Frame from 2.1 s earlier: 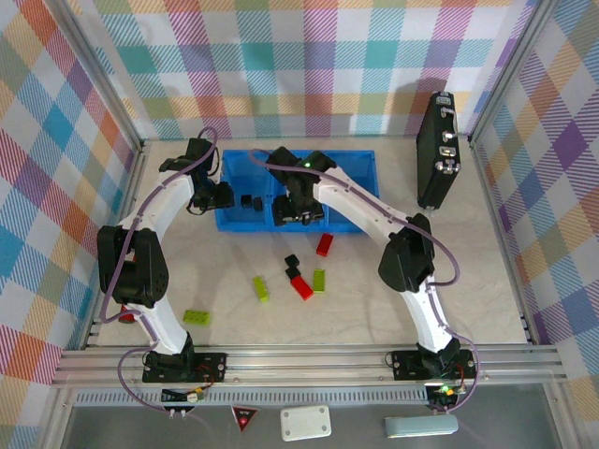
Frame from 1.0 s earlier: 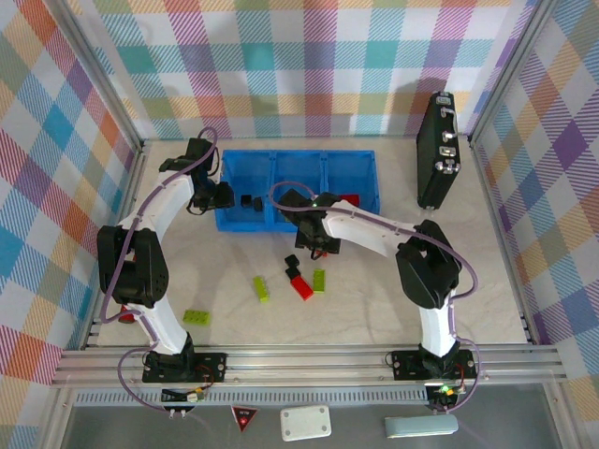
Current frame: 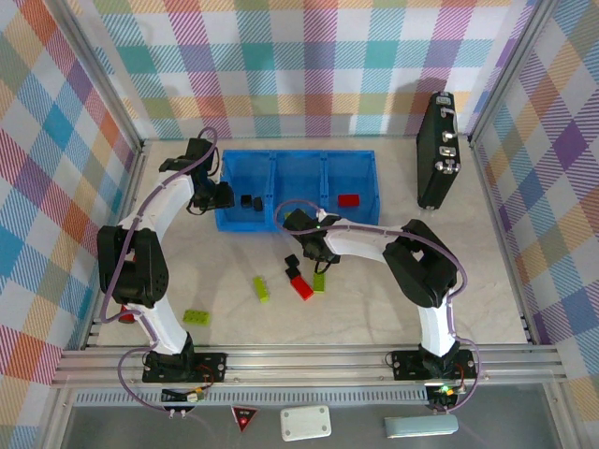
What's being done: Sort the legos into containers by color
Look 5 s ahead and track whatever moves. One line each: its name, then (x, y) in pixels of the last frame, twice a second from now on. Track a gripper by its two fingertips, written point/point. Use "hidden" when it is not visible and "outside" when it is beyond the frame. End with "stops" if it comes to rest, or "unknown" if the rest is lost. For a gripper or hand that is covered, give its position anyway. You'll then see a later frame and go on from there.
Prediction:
red lego brick: hidden hidden hidden hidden hidden (351, 213) (344, 206) (338, 205) stops
robot's right gripper: (316, 249)/(331, 252) (319, 247)/(330, 249) (326, 247)/(337, 249) (335, 249)/(347, 250) (348, 234)/(360, 234) (342, 217)/(353, 218) (337, 209)/(346, 211) (332, 206)/(341, 209) (332, 204)/(344, 207) (336, 190)/(349, 193) (337, 204)/(350, 207)

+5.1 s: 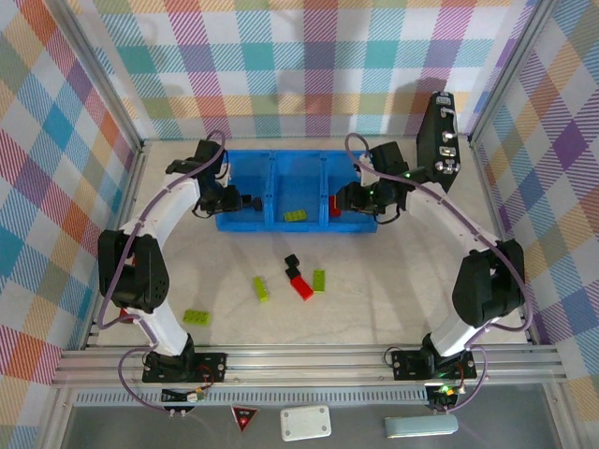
lime green lego brick: (260, 288) (260, 288) (260, 288) (260, 288) (260, 288) (260, 288) (260, 288) (261, 288) (267, 274) (281, 234) (293, 200)
robot's left gripper: (226, 209)/(236, 208) (231, 233)/(241, 231) (235, 261)/(246, 259) (225, 270)/(237, 268) (225, 274)/(237, 271) (246, 276)/(258, 275) (253, 288)/(266, 286) (257, 291)/(267, 289) (263, 279)/(270, 278) (279, 231)/(286, 231) (290, 198)/(297, 199)
robot's right gripper: (338, 205)/(351, 207) (332, 217)/(345, 218) (321, 221)/(335, 220) (311, 234)/(324, 231) (313, 245)/(326, 242) (309, 266)/(323, 262) (308, 273)/(323, 269) (312, 273)/(327, 269) (322, 268)/(337, 265) (347, 256)/(363, 255) (361, 253)/(377, 253)

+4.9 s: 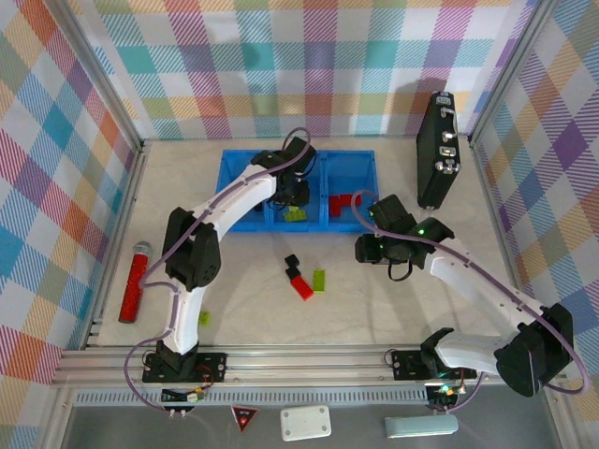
robot's left gripper: (290, 200)/(297, 200) (285, 200)/(292, 201) (282, 203)/(290, 205) (281, 204)/(291, 206) (282, 194)/(289, 195) (283, 191)/(290, 192) (249, 193)/(258, 193) (217, 205)/(226, 204) (213, 204)/(221, 202) stops
robot's right gripper: (361, 253)/(377, 253) (362, 253)/(378, 253) (362, 255)/(378, 255) (361, 255)/(377, 256) (362, 254)/(378, 254) (361, 255)/(377, 255) (348, 259)/(364, 259) (314, 272)/(329, 268) (293, 281)/(308, 275) (292, 288)/(307, 280) (294, 289)/(306, 283)

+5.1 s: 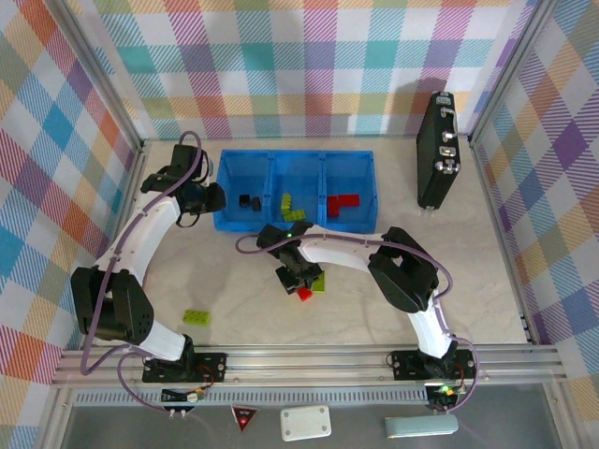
red lego brick: (301, 288) (303, 287) (313, 277) (329, 254) (345, 214) (347, 202) (348, 208) (348, 212) (346, 208) stops
robot's right gripper: (294, 289)/(305, 283) (298, 288)/(308, 283) (302, 281)/(313, 277) (324, 254)/(335, 251) (340, 207)/(352, 206) (341, 200)/(352, 199) (345, 211)/(355, 209) (342, 209)/(352, 208) (340, 203)/(352, 202) (337, 193)/(351, 194) (341, 202)/(356, 202)

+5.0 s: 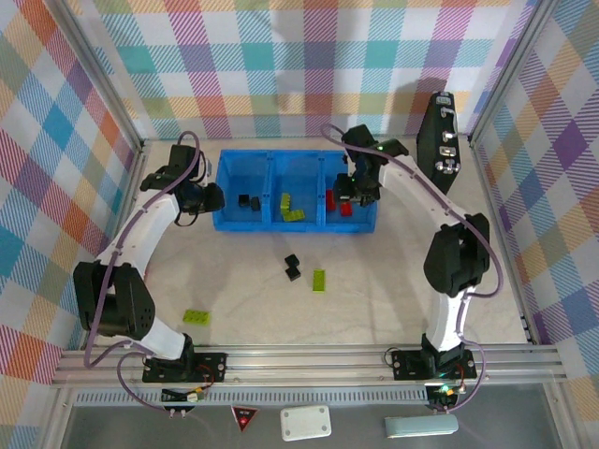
robot's left gripper: (209, 204)/(218, 202) (227, 213)/(237, 212) (262, 234)/(276, 232) (279, 256)/(297, 253) (287, 264)/(301, 262) (289, 264)/(299, 262) (286, 258)/(296, 257) (277, 247)/(287, 246) (254, 241)/(264, 241) (237, 230)/(247, 229) (240, 207)/(250, 206)
robot's right gripper: (340, 200)/(355, 200) (352, 225)/(368, 226) (364, 233)/(379, 233) (371, 235)/(387, 236) (371, 235)/(386, 235) (371, 235)/(386, 236) (371, 235)/(386, 236) (369, 238)/(384, 239) (368, 244)/(382, 247) (369, 248)/(384, 250) (368, 241)/(384, 243)

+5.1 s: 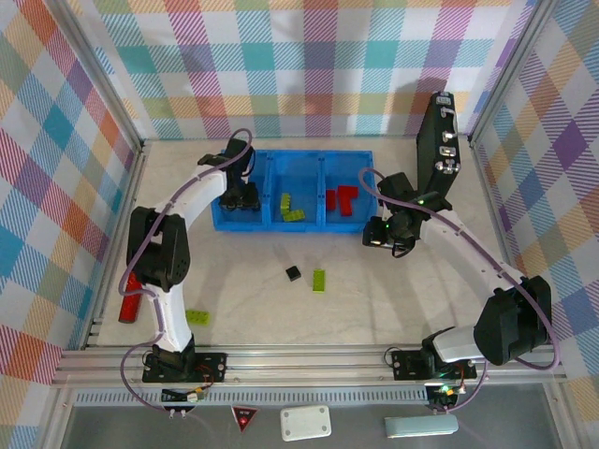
robot's left gripper: (240, 206)/(250, 205) (235, 213)/(245, 213) (234, 216)/(245, 215) (233, 216)/(247, 215) (231, 207)/(245, 206) (222, 210)/(237, 209) (206, 221)/(221, 220) (199, 222)/(214, 220) stops
robot's right gripper: (368, 242)/(384, 244) (368, 243)/(383, 245) (367, 243)/(383, 245) (366, 243)/(382, 245) (361, 246)/(376, 247) (347, 256)/(362, 256) (325, 271)/(342, 271) (309, 274)/(326, 275) (309, 279)/(325, 280) stops

